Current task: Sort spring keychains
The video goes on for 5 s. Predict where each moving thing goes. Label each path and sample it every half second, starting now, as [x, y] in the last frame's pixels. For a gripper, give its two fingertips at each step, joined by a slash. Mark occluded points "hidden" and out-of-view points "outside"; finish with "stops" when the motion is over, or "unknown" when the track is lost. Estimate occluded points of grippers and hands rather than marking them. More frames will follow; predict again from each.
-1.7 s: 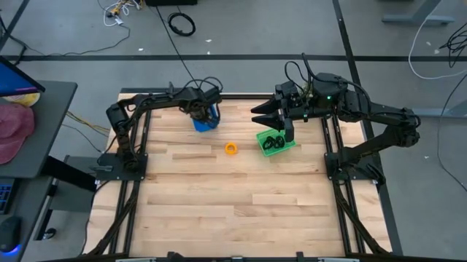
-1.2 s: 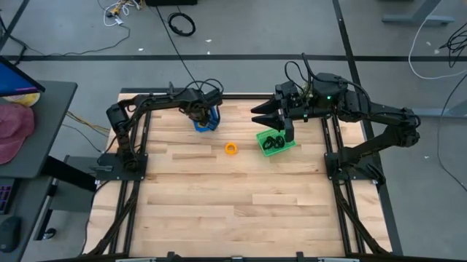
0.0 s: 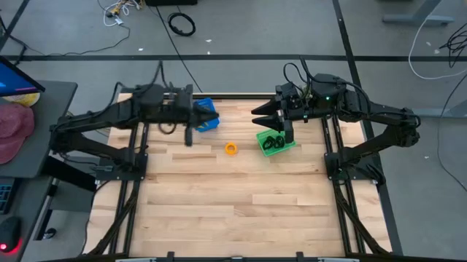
robot's left gripper: [219, 114]/[219, 115] [208, 132]/[208, 133] [209, 132]/[208, 133] [236, 137]/[236, 137] [244, 109]/[244, 110] [234, 108]/[235, 109] [230, 127]/[237, 131] [225, 137]/[233, 142] [224, 144]/[231, 149] stops
robot's right gripper: [252, 121]/[252, 113] [252, 121]/[252, 113] [253, 124]/[253, 116] [254, 122]/[253, 115] [269, 112]/[268, 103] stops

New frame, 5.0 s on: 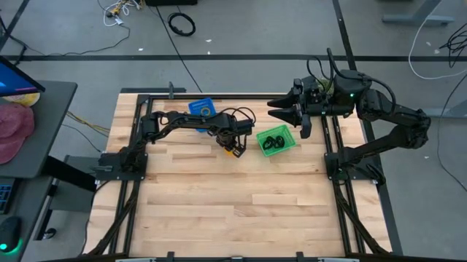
orange spring keychain: [231, 148] [231, 136] [232, 124] [238, 123] [244, 135] [225, 133] [196, 118] [193, 93] [191, 77] [198, 96] [200, 107]
robot's left gripper: [226, 146]/[228, 147] [229, 142]/[230, 143] [230, 126]/[232, 127] [236, 115]/[237, 117] [249, 130]/[249, 131] [222, 127]/[222, 128] [196, 108]/[196, 109] [185, 84]/[186, 84] [189, 77]/[190, 77] [200, 98]/[201, 99] [196, 107]/[197, 107]

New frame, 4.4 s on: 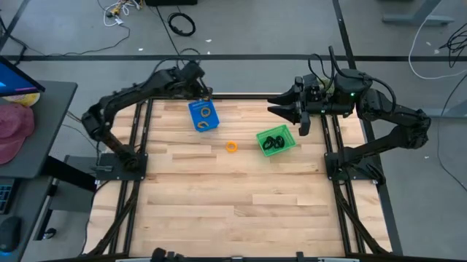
orange spring keychain: [197, 93] [200, 106] [200, 112] [201, 114] [201, 116] [201, 116] hidden [201, 116] stops
robot's left gripper: [198, 95]/[199, 95] [196, 106]/[197, 106] [196, 112]/[197, 112] [197, 111]/[198, 112] [195, 109]/[200, 112] [220, 84]/[223, 87] [241, 111]/[241, 113] [244, 118]/[245, 121] [237, 122]/[239, 127] [231, 131]/[233, 136] [232, 138]/[233, 143]

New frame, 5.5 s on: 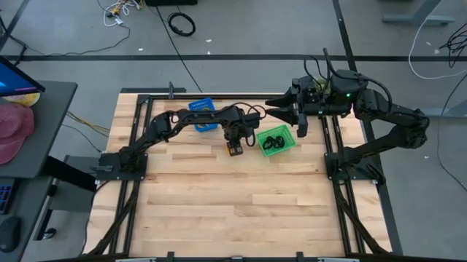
orange spring keychain: [231, 147] [232, 147] [233, 144] [235, 131] [250, 126] [263, 131] [250, 125] [222, 114] [199, 103] [200, 91] [195, 81]
robot's left gripper: [231, 141]/[232, 146] [231, 143]/[232, 147] [230, 143]/[230, 144] [234, 130]/[234, 131] [250, 116]/[250, 116] [270, 128]/[270, 128] [253, 122]/[253, 122] [206, 112]/[206, 112] [196, 95]/[196, 95] [196, 86]/[197, 86] [195, 81]/[195, 81]
robot's right gripper: [265, 111]/[265, 103] [265, 111]/[265, 103] [265, 111]/[265, 103] [266, 113]/[265, 105] [274, 110]/[273, 102] [280, 107]/[279, 98] [280, 105]/[279, 96] [280, 103]/[279, 95] stops

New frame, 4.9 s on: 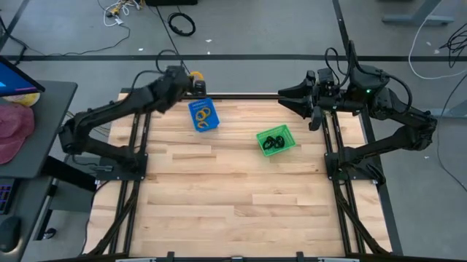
orange spring keychain: [196, 78] [200, 95] [207, 112] [208, 119] [208, 120] [209, 121] [209, 121] hidden [209, 121] stops
robot's left gripper: [193, 77]/[193, 78] [201, 96]/[202, 96] [204, 114]/[205, 114] [204, 116]/[204, 116] [203, 117]/[206, 118] [203, 113]/[207, 115] [214, 97]/[214, 98] [234, 128]/[234, 128] [212, 135]/[212, 135] [188, 140]/[188, 140] [170, 143]/[170, 143]

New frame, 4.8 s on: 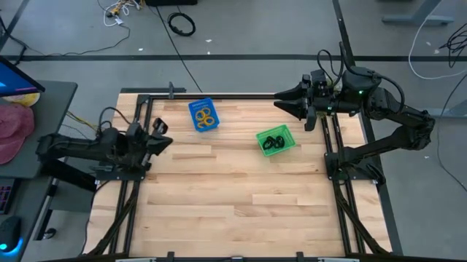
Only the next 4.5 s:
robot's left gripper: [174, 141]/[174, 141] [163, 144]/[163, 144] [162, 145]/[162, 145] [168, 149]/[168, 149] [181, 159]/[181, 159] stops
robot's right gripper: [274, 103]/[274, 96] [274, 103]/[274, 96] [273, 103]/[273, 96] [266, 105]/[267, 99] [267, 105]/[267, 99] [267, 107]/[268, 102] [274, 121]/[274, 120] [293, 129]/[293, 129] [318, 129]/[318, 129] [323, 133]/[323, 133]

